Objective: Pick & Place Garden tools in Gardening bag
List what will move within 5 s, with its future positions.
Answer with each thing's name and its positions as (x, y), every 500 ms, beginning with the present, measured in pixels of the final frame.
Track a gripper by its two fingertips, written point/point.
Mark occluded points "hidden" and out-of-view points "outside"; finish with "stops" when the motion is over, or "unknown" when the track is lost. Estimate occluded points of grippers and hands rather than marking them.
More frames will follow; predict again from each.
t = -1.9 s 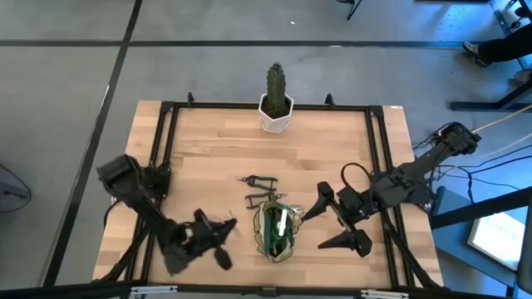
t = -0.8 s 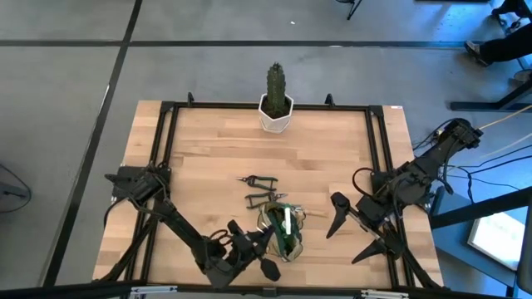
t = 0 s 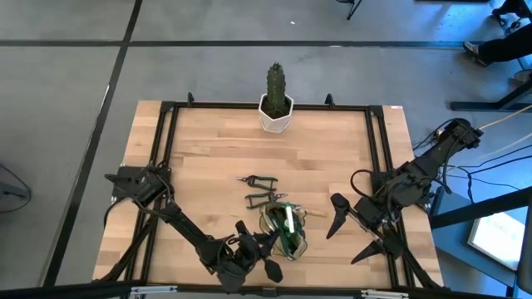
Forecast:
robot's left gripper: (281, 230)/(281, 231) (279, 234)/(279, 234) (280, 233)/(280, 233) (282, 237)/(283, 238) (280, 241)/(284, 248) (275, 241)/(281, 250) (274, 248)/(278, 255) (270, 257)/(275, 264) (246, 253)/(248, 258) (228, 251)/(228, 255) (238, 242)/(237, 243)
robot's right gripper: (351, 264)/(327, 240) (351, 264)/(327, 239) (351, 263)/(327, 239) (346, 258)/(323, 234) (343, 256)/(322, 232) (343, 256)/(322, 232) (343, 256)/(322, 232) (344, 256)/(322, 232) (338, 254)/(321, 231) (326, 241)/(315, 222) (300, 262)/(296, 240)

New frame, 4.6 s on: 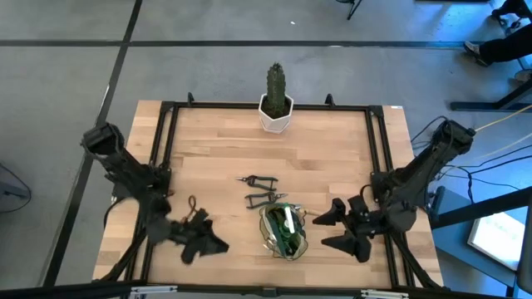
robot's left gripper: (229, 249)/(228, 251) (245, 239)/(243, 240) (252, 229)/(250, 230) (258, 242)/(257, 244) (261, 248)/(261, 249) (265, 247)/(265, 247) (269, 248)/(269, 249) (270, 251)/(270, 251) (274, 250)/(274, 250) (274, 251)/(274, 251) (279, 247)/(279, 247)
robot's right gripper: (322, 241)/(313, 222) (297, 274)/(293, 251) outside/(296, 287) (286, 281)/(290, 265) (286, 277)/(286, 275) (282, 269)/(282, 269) (282, 267)/(282, 267) (282, 268)/(282, 268) (281, 266)/(281, 266) (280, 258)/(280, 258) (280, 257)/(280, 257)

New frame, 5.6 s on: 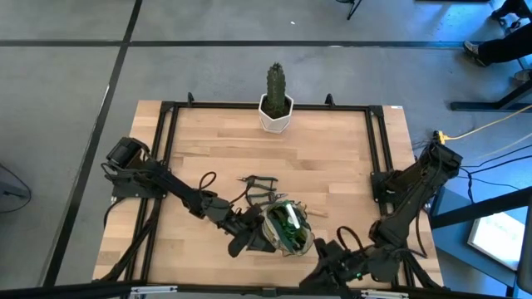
robot's left gripper: (275, 252)/(275, 252) (287, 225)/(287, 225) (294, 199)/(294, 199) (296, 164)/(296, 164) (280, 156)/(280, 156) (246, 157)/(246, 158) (243, 172)/(243, 174) (252, 193)/(250, 198) (256, 187)/(255, 193) (256, 196)/(256, 201) (255, 194)/(255, 200)
robot's right gripper: (299, 285)/(299, 285) (299, 289)/(299, 289) (315, 258)/(315, 258) (336, 223)/(336, 223) (340, 202)/(340, 202) (322, 164)/(323, 161) (313, 152)/(316, 148) (309, 150)/(312, 147) (308, 153)/(310, 150) (307, 168)/(308, 164) (307, 168)/(308, 164)

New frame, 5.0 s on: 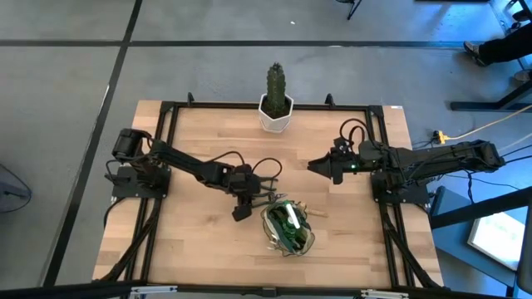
green-handled pruning shears: (264, 199) (264, 198) (264, 197) (264, 187) (267, 175) (267, 178) (259, 182) (250, 186) (245, 188) stops
robot's left gripper: (255, 194)/(255, 200) (256, 196)/(256, 202) (255, 199)/(256, 200) (253, 187)/(253, 188) (267, 176)/(267, 177) (259, 178)/(258, 179) (249, 190)/(247, 190) (249, 197)/(248, 197) stops
robot's right gripper: (307, 168)/(308, 164) (307, 168)/(308, 164) (307, 168)/(308, 164) (307, 169)/(308, 165) (309, 172)/(308, 169) (322, 166)/(316, 157) (278, 175)/(276, 163) (266, 186)/(263, 173) (263, 187)/(260, 173) (263, 185)/(260, 171) (252, 190)/(249, 177)

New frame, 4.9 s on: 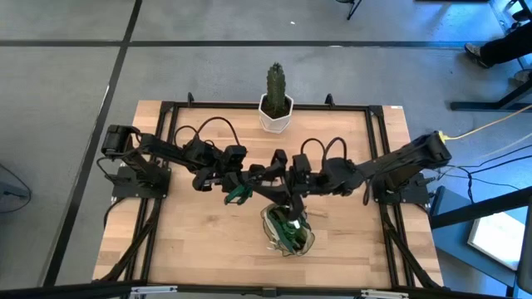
green-handled pruning shears: (244, 188) (244, 188) (245, 188) (253, 196) (263, 206) (281, 214) (304, 214) (314, 216) (315, 220) (313, 221) (308, 217)
robot's left gripper: (248, 196)/(247, 197) (248, 197)/(247, 197) (248, 197)/(247, 198) (252, 196)/(246, 197) (263, 179)/(261, 179) (265, 184)/(264, 184) (279, 195)/(279, 198) (304, 211)/(307, 217) (300, 217)/(304, 226) (305, 210)/(309, 221) (307, 205)/(312, 216)
robot's right gripper: (254, 188)/(251, 175) (252, 189)/(249, 176) (251, 183)/(249, 176) (249, 179)/(249, 179) (259, 194)/(259, 194) (280, 207)/(280, 206) (306, 209)/(306, 208) (315, 219)/(314, 218) (315, 216)/(314, 215) (312, 215)/(311, 214) (304, 210)/(304, 209)

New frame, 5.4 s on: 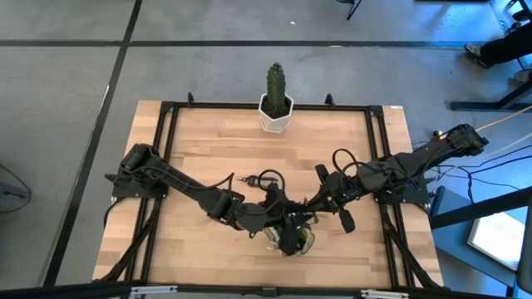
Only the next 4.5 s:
green gardening bag: (288, 228) (288, 228) (288, 228) (288, 228) (288, 228) (288, 228) (284, 224) (277, 219) stops
green-handled pruning shears: (305, 214) (305, 213) (305, 213) (307, 225) (308, 247) (292, 260) (284, 264) (275, 265) (282, 255) (289, 245)
robot's left gripper: (309, 209)/(312, 217) (308, 212)/(310, 216) (308, 212)/(309, 215) (300, 217)/(302, 220) (311, 245)/(313, 249) (294, 260)/(296, 264) (287, 269)/(289, 272) (277, 264)/(279, 267) (286, 253)/(289, 256) (295, 243)/(298, 246)
robot's right gripper: (304, 210)/(304, 209) (304, 210)/(303, 209) (306, 214)/(303, 209) (319, 230)/(311, 213) (336, 253)/(332, 244) (320, 269)/(320, 269) (303, 248)/(303, 248) (286, 243)/(286, 243) (316, 276)/(316, 276) (322, 280)/(322, 280)

